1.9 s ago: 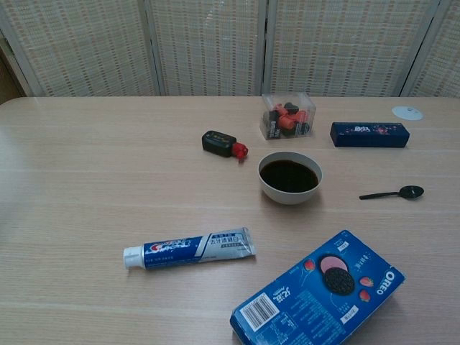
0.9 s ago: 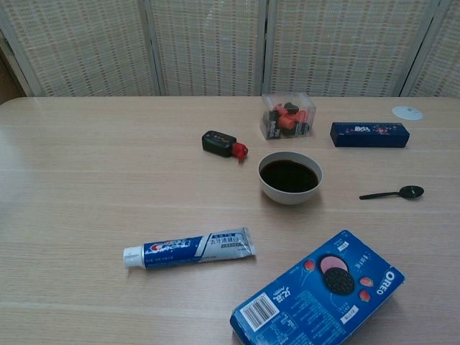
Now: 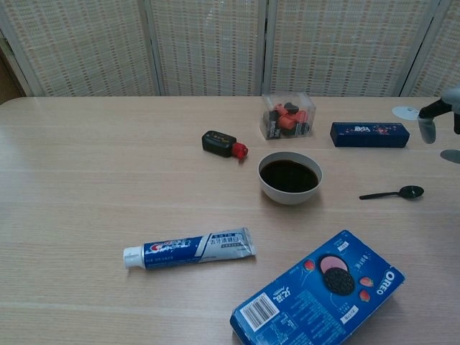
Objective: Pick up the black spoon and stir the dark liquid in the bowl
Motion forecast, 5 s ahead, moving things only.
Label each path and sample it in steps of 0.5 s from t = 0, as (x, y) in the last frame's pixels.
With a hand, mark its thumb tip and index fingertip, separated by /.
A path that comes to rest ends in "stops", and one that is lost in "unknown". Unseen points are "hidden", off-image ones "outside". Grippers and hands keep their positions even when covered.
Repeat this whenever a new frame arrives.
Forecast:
black spoon: (394, 193) (394, 193) (394, 193) (394, 193) (394, 193) (393, 192) (379, 174) (337, 135) (292, 128) (270, 143) (260, 164)
five-fingered robot hand: (441, 154)/(430, 142) (404, 171)/(394, 160) (381, 190)/(373, 181) (373, 199)/(367, 191) (374, 200)/(369, 193) (374, 198)/(369, 193) (359, 179)/(355, 176) (319, 127)/(315, 125) (278, 111)/(274, 109) (258, 122)/(254, 122) (249, 144)/(246, 143)

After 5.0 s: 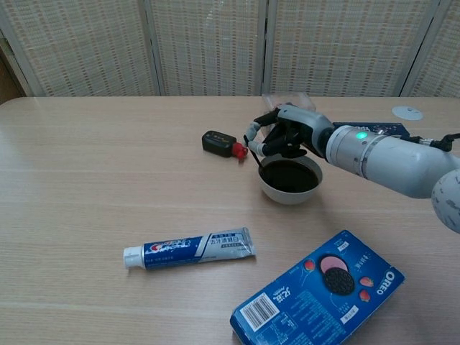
black spoon: (260, 164) (289, 168) (271, 161) (268, 169) (292, 161) (264, 167) (289, 169) (272, 165) (278, 169) (286, 180) (286, 184)
five-fingered robot hand: (249, 144)/(246, 143) (278, 152)/(273, 152) (259, 143)/(254, 143) (258, 153)/(253, 153) (281, 144)/(277, 144) (253, 151)/(249, 151) (279, 154)/(274, 155) (261, 149)/(256, 148) (266, 154)/(261, 154) (277, 170)/(265, 149) (307, 162)/(289, 114)

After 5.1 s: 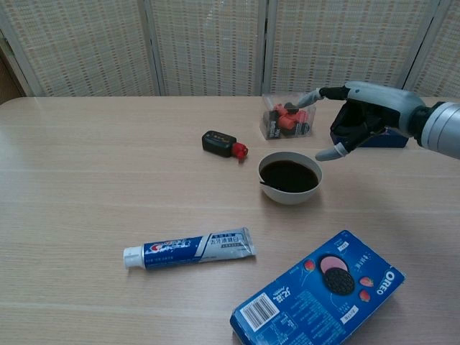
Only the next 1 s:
five-fingered robot hand: (317, 157)/(298, 106) (445, 111)/(428, 87) outside

